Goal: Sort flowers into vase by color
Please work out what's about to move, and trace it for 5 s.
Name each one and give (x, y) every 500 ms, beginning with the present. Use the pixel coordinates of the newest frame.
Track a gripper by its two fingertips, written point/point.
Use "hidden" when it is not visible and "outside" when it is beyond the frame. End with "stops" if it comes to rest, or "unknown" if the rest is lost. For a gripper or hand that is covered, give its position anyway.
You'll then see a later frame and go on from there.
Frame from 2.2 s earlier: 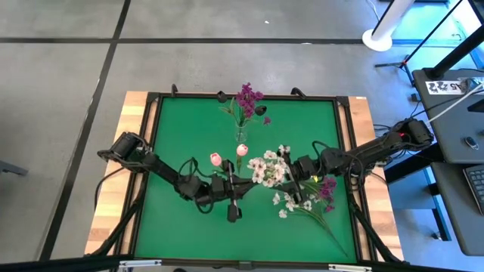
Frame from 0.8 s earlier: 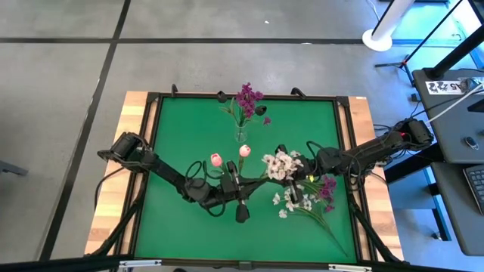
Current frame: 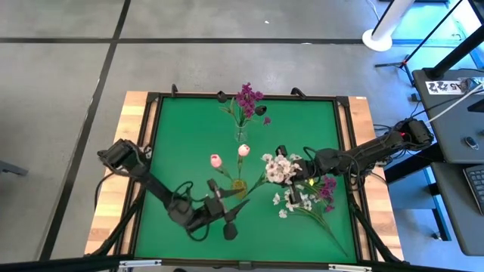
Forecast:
white flower bunch: (278, 171) (275, 174) (267, 174) (259, 175) (254, 178) (249, 182) (245, 185) stops
robot's left gripper: (245, 189)/(249, 199) (225, 200)/(231, 209) (219, 204)/(225, 213) (218, 206)/(224, 216) (216, 193)/(222, 201) (213, 190)/(218, 197) stops
robot's right gripper: (262, 180)/(262, 179) (259, 179)/(259, 179) (250, 179)/(250, 178) (249, 177)/(249, 177) (249, 177)/(249, 176) (246, 180)/(246, 179) (241, 188)/(241, 186) (244, 191)/(241, 174) (266, 189)/(261, 168) (300, 187)/(298, 169) (305, 191)/(305, 175)

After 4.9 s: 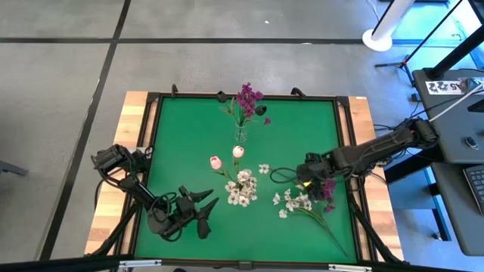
purple flower bunch: (317, 187) (318, 187) (318, 185) (311, 177) (304, 169) (300, 159) (299, 156) (299, 156) (298, 156) (293, 152) (289, 149)
robot's left gripper: (214, 191)/(218, 198) (214, 191)/(218, 198) (214, 191)/(218, 198) (214, 191)/(218, 198) (212, 189)/(217, 196) (207, 184)/(212, 192) (211, 170)/(218, 180) (225, 158)/(231, 169) (258, 154)/(260, 165) (246, 136)/(250, 146) (243, 133)/(247, 143)
robot's right gripper: (305, 191)/(304, 175) (308, 191)/(310, 176) (309, 186)/(309, 179) (305, 178)/(305, 177) (299, 163)/(299, 162) (297, 154)/(297, 154) (294, 150)/(294, 150) (293, 151)/(293, 150) (293, 152)/(293, 152) (294, 146)/(294, 146) (288, 144)/(288, 143)

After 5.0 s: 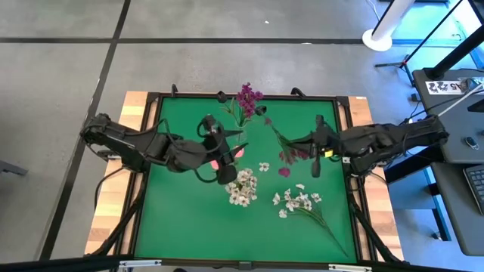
purple flower bunch: (289, 149) (287, 153) (276, 159) (273, 161) (288, 163) (293, 173) (293, 174) (293, 174) (293, 174) (293, 173) (293, 170)
robot's left gripper: (243, 133)/(247, 143) (246, 129)/(250, 140) (257, 134)/(261, 145) (260, 137)/(262, 148) (255, 150)/(257, 161) (253, 146)/(256, 157) (256, 142)/(257, 153) (260, 147)/(261, 157) (257, 148)/(258, 158) (258, 149)/(259, 156) (259, 154)/(259, 155)
robot's right gripper: (288, 144)/(288, 143) (288, 146)/(288, 145) (277, 155)/(277, 155) (273, 158)/(273, 158) (288, 158)/(288, 157) (290, 168)/(290, 167) stops

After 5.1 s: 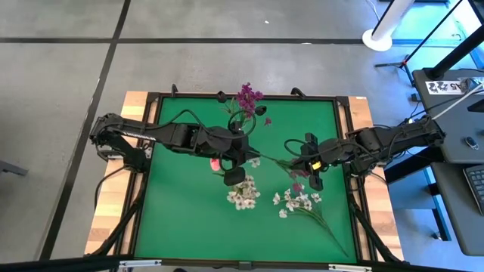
purple flower bunch: (293, 169) (293, 173) (293, 173) (293, 170) (293, 167) (296, 159) (299, 139) (307, 128) stops
robot's left gripper: (259, 154)/(259, 156) (259, 153)/(259, 159) (260, 153)/(260, 158) (258, 154)/(258, 157) (259, 154)/(259, 154) (259, 150)/(259, 150) (256, 142)/(256, 143) (251, 135)/(251, 135) (250, 136)/(250, 136) stops
robot's right gripper: (291, 169)/(291, 168) (290, 169)/(290, 168) (291, 169)/(291, 169) (291, 169)/(291, 168) (291, 169)/(291, 168) (295, 171)/(294, 162) (320, 156)/(317, 145) (332, 146)/(327, 134) (319, 158)/(314, 146) (324, 185)/(317, 173) (313, 202)/(311, 189)

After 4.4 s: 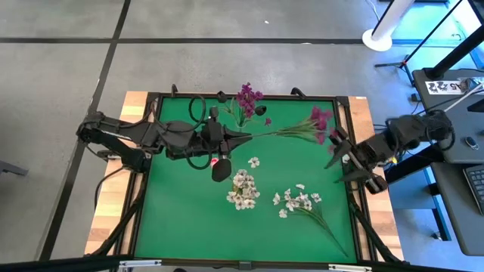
purple flower bunch: (309, 128) (308, 128) (307, 129) (307, 131) (307, 130) (302, 129) (305, 131) (306, 134) (314, 130) (302, 130) (288, 126)
robot's left gripper: (250, 137)/(251, 137) (251, 139)/(252, 139) (252, 139)/(252, 139) (251, 141)/(251, 141) (253, 147)/(253, 147) (254, 153)/(254, 153) (254, 157)/(254, 158) (253, 151)/(254, 159) (249, 142)/(252, 153) (231, 125)/(237, 134) (217, 123)/(223, 131)
robot's right gripper: (334, 181)/(324, 168) (319, 204)/(314, 191) (304, 197)/(302, 184) (295, 165)/(291, 155) (294, 145)/(291, 135) (291, 141)/(288, 132) (290, 138)/(290, 137) (286, 138)/(286, 138) (290, 133)/(290, 133) (276, 141)/(276, 141) (274, 135)/(274, 135)

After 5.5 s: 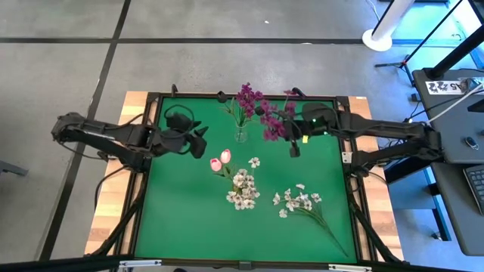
purple flower bunch: (275, 119) (275, 118) (278, 118) (273, 117) (267, 115) (265, 111) (263, 108) (262, 107) (255, 109) (250, 110) (250, 110)
purple flower bunch: (247, 104) (247, 104) (247, 104) (246, 103) (246, 102) (247, 102) (247, 101) (247, 101) (244, 101) (239, 104) (234, 103)
robot's left gripper: (202, 122)/(208, 128) (206, 128)/(211, 133) (207, 127)/(212, 132) (208, 128)/(213, 133) (209, 127)/(213, 132) (209, 127)/(213, 132) stops
robot's right gripper: (269, 134)/(269, 134) (266, 130)/(266, 130) (263, 127)/(263, 127) (258, 127)/(258, 127) (255, 123)/(255, 123) (255, 125)/(255, 122) (254, 124)/(254, 114) (255, 127)/(254, 116) (247, 131)/(246, 120) (247, 134)/(246, 124) (248, 129)/(247, 118)

